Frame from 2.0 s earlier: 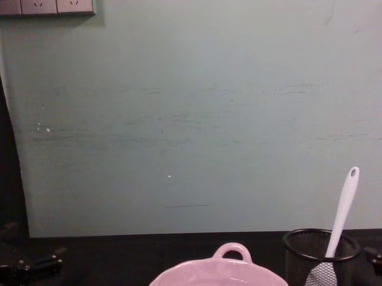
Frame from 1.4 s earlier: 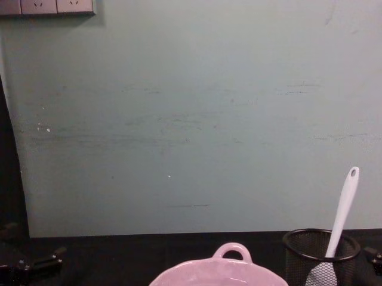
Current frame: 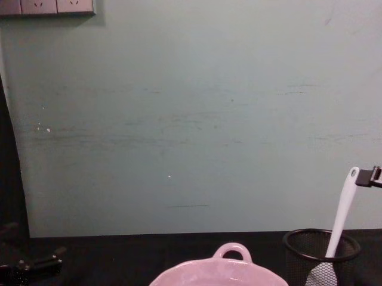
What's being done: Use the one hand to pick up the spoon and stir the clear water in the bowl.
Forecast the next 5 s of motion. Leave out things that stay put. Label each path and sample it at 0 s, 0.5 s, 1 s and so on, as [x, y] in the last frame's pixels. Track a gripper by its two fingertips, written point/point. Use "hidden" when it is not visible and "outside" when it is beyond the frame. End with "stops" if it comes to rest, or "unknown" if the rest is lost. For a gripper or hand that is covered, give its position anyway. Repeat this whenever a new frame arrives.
white silicone spatula: [334, 244] [334, 244] [334, 244] [333, 244] [330, 234] [329, 194] [294, 145] [237, 174] [220, 247] [189, 252] [217, 240]
robot's right gripper: [359, 179]/outside [327, 182]/[359, 202] [324, 182]/[356, 202] [331, 187]/[349, 198] [341, 191]/[346, 194] [338, 132]/[343, 133] [298, 50]/[302, 50] [231, 120]/[236, 118] [219, 205]/[223, 201] [184, 194]/[189, 191] [222, 182]/[227, 179]

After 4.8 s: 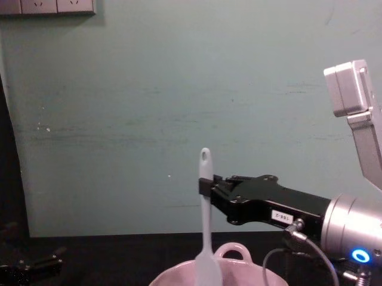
white silicone spatula: [207, 236] [232, 247] [227, 237] [221, 228] [225, 227] [230, 226] [234, 225] [206, 248] [212, 245] [233, 233] [225, 254]
robot's right gripper: [205, 184]/[210, 181] [228, 193]/[233, 190] [177, 204]/[183, 202] [217, 178]/[222, 175] [225, 209]/[230, 206] [179, 194]/[185, 191] [232, 178]/[237, 175] [220, 199]/[226, 196] [187, 192]/[193, 190] [235, 183]/[240, 180] [202, 204]/[207, 201]

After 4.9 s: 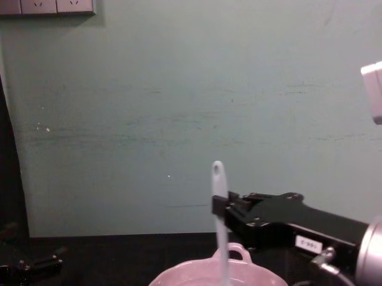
white silicone spatula: [224, 256] [231, 245] [238, 234] [219, 235] [181, 243] [179, 248] [177, 252] [182, 251] [221, 228] [217, 248] [212, 253]
robot's right gripper: [213, 203]/[219, 200] [176, 195]/[182, 192] [223, 172]/[229, 169] [220, 195]/[226, 193] [180, 188]/[185, 186] [225, 173]/[230, 171] [221, 200]/[226, 197] [170, 193]/[176, 191] [216, 178]/[222, 176] [217, 196]/[223, 194] [182, 186]/[188, 184]

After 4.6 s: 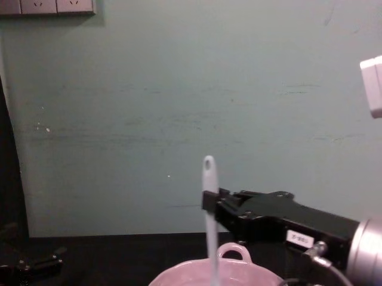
white silicone spatula: [213, 253] [212, 253] [212, 254] [211, 254] [190, 235] [207, 249] [205, 260] [205, 241] [221, 235] [207, 248] [190, 242]
robot's right gripper: [207, 198]/[213, 196] [191, 179]/[197, 177] [241, 180]/[246, 178] [205, 199]/[211, 196] [186, 183]/[192, 181] [239, 173]/[245, 171] [199, 205]/[205, 203] [183, 186]/[189, 184] [227, 178]/[233, 176] [198, 200]/[204, 198] [178, 189]/[184, 187]

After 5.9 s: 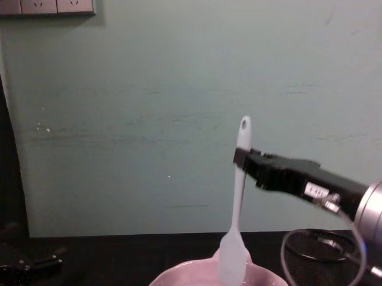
white silicone spatula: [237, 211] [287, 168] [331, 158] [338, 193] [334, 218] [331, 233] [331, 241] [332, 244] [334, 247] stops
robot's right gripper: [240, 152]/[246, 152] [297, 83]/[302, 86] [350, 101]/[354, 104] [351, 139]/[355, 141] [344, 168]/[348, 170] [341, 184]/[346, 186] [340, 194]/[344, 196] [337, 192]/[345, 197] [327, 188]/[351, 200] [320, 199]/[356, 201] [346, 206]/outside

